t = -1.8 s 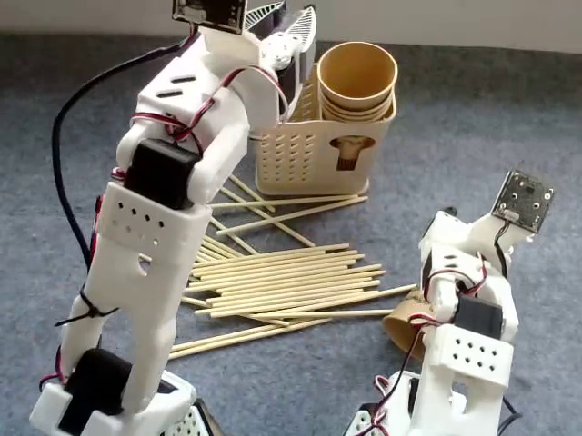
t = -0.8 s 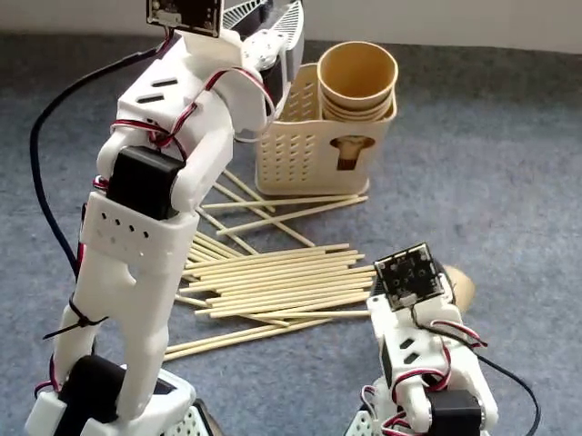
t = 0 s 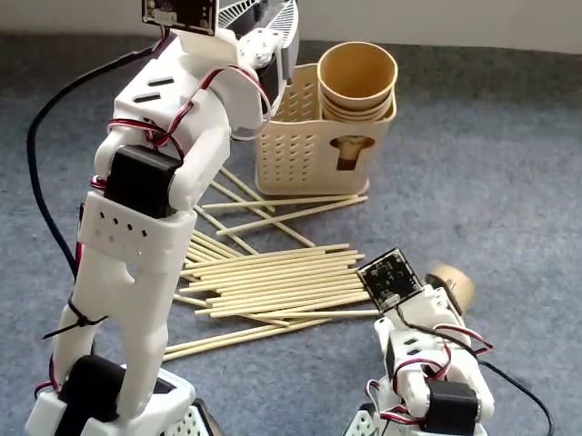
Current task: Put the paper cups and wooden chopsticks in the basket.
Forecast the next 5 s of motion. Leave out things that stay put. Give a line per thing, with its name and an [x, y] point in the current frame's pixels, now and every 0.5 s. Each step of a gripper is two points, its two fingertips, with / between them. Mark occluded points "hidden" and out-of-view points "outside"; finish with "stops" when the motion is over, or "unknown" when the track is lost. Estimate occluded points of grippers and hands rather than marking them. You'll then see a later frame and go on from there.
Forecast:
brown paper cup: [431, 304] [431, 304] [432, 305] [434, 307] [438, 288] [434, 229] [420, 144] [387, 80] [375, 74] [372, 67] [368, 68]
left gripper: [266, 0]/[295, 0] [253, 0]/[281, 0] [254, 0]/[282, 0] [255, 0]/[283, 0] [255, 0]/[283, 0] [256, 0]/[284, 0] [246, 0]/[275, 0] [234, 0]/[264, 0] stops
right gripper: [415, 302]/[435, 278] [420, 307]/[442, 285] [426, 314]/[445, 296] [435, 318]/[449, 306] [450, 295]/[460, 289] [463, 230]/[473, 225] [463, 145]/[476, 143] [426, 72]/[438, 71] [410, 64]/[421, 62] [401, 56]/[421, 62] [380, 54]/[406, 58]

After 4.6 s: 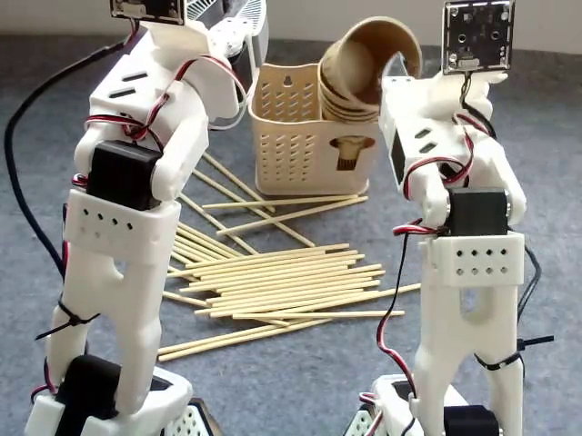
brown paper cup: [371, 65] [367, 68] [363, 71] [359, 78] [358, 89] stops
left gripper: [234, 0]/[263, 0] [235, 0]/[264, 0] [237, 0]/[266, 0] [238, 0]/[267, 0] [240, 0]/[269, 0] [241, 0]/[270, 0] [242, 0]/[271, 0] [239, 0]/[268, 0] [223, 0]/[255, 0] [212, 39]/[243, 43] [203, 162]/[228, 174]
right gripper: [399, 54]/[421, 62] [375, 55]/[402, 56] [350, 56]/[382, 51] [350, 45]/[385, 39] [354, 69]/[388, 63] [354, 87]/[388, 81] [360, 86]/[396, 80] [350, 168]/[386, 160] [351, 204]/[387, 200] [354, 219]/[389, 216] [375, 213]/[410, 213]

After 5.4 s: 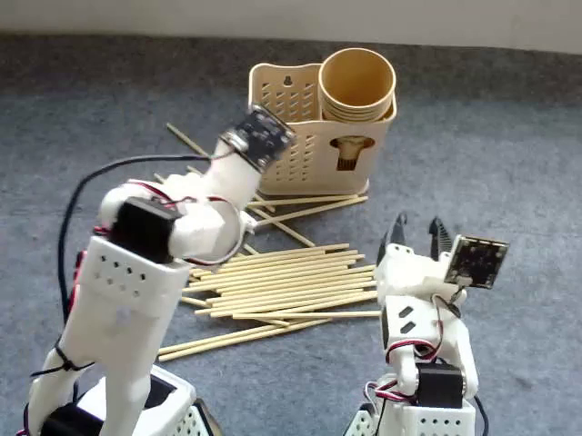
wooden chopstick: [318, 314] [318, 314] [318, 314] [318, 314] [318, 314] [317, 311] [313, 293] [303, 251] [280, 172] [277, 107] [285, 74]
left gripper: [215, 229]/[231, 243] [245, 269]/[258, 285] [270, 298]/[281, 316] [281, 307]/[291, 325] [284, 308]/[293, 326] [287, 309]/[293, 322] [286, 298]/[289, 304] [280, 260]/[285, 265] [271, 178]/[278, 181] [272, 98]/[280, 101] [282, 54]/[291, 57]
right gripper: [403, 213]/[437, 217] [436, 209]/[471, 218] [456, 207]/[491, 219] [456, 207]/[491, 219] [456, 206]/[490, 218] [456, 206]/[490, 218] [456, 206]/[490, 218] [455, 206]/[490, 218] [452, 206]/[487, 217] [445, 204]/[480, 215] [441, 203]/[476, 213]

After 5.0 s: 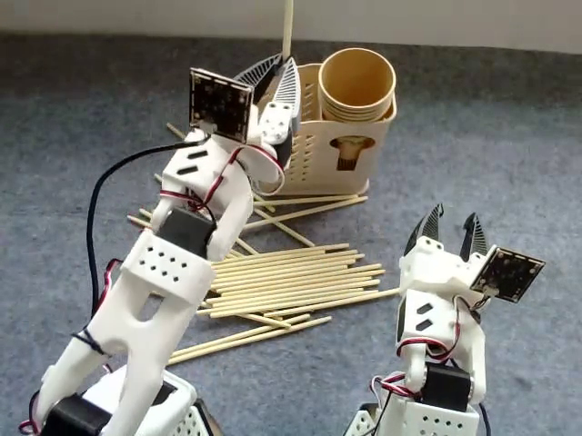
wooden chopstick: [285, 74] [256, 66] [250, 56] [255, 68] [284, 90] [305, 105] stops
left gripper: [282, 54]/[291, 57] [249, 37]/[259, 39] [238, 22]/[248, 22] [247, 38]/[256, 40] [240, 58]/[254, 60] [227, 92]/[245, 94] [254, 205]/[268, 216] [273, 268]/[283, 282] [288, 298]/[297, 314] [300, 304]/[308, 320] [305, 299]/[312, 315]
right gripper: [441, 203]/[476, 213] [441, 203]/[476, 213] [441, 203]/[476, 213] [442, 202]/[476, 211] [443, 200]/[478, 209] [444, 199]/[478, 207] [444, 199]/[478, 207] [445, 199]/[480, 207] [453, 200]/[488, 210] [462, 202]/[498, 213] [462, 202]/[497, 213]

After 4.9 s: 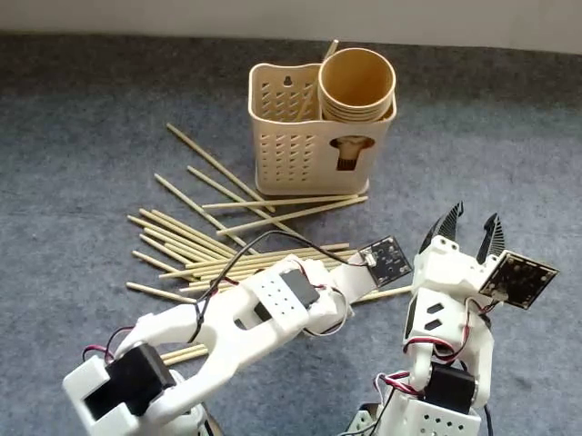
wooden chopstick: [344, 301] [342, 295] [341, 289] [339, 285] [335, 271] [316, 240] [297, 226] stops
left gripper: [306, 299]/[313, 316] [304, 297]/[310, 311] [302, 296]/[307, 306] [302, 294]/[306, 301] [300, 284]/[303, 290] [282, 261]/[289, 270] [268, 247]/[280, 261] [265, 255]/[279, 271] [272, 276]/[284, 297] [281, 285]/[292, 308] [286, 287]/[297, 310]

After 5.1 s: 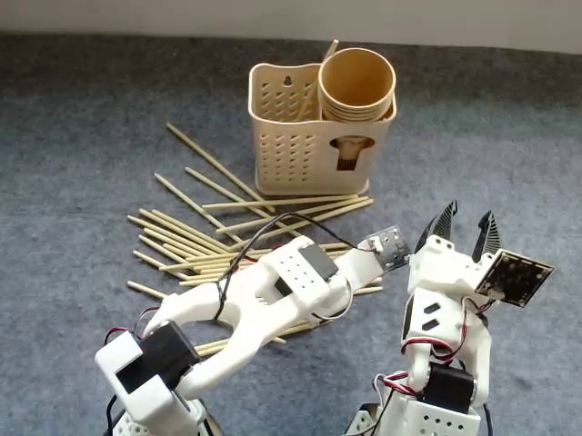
wooden chopstick: [280, 293] [280, 293] [280, 293] [282, 289] [282, 286] [277, 263] [265, 187] [253, 111] [248, 65] [255, 64] [262, 64]
wooden chopstick: [296, 290] [296, 290] [296, 290] [296, 287] [295, 284] [287, 261] [270, 182] [252, 103] [249, 59] [266, 65] [284, 71]
wooden chopstick: [206, 312] [206, 312] [206, 312] [213, 328] stops
left gripper: [286, 287]/[297, 310] [286, 278]/[298, 303] [282, 280]/[295, 303] [287, 284]/[293, 295] [287, 282]/[292, 290] [285, 257]/[289, 264] [264, 176]/[274, 182] [244, 94]/[259, 100] [235, 44]/[253, 49] [243, 41]/[261, 45] [250, 38]/[269, 40]

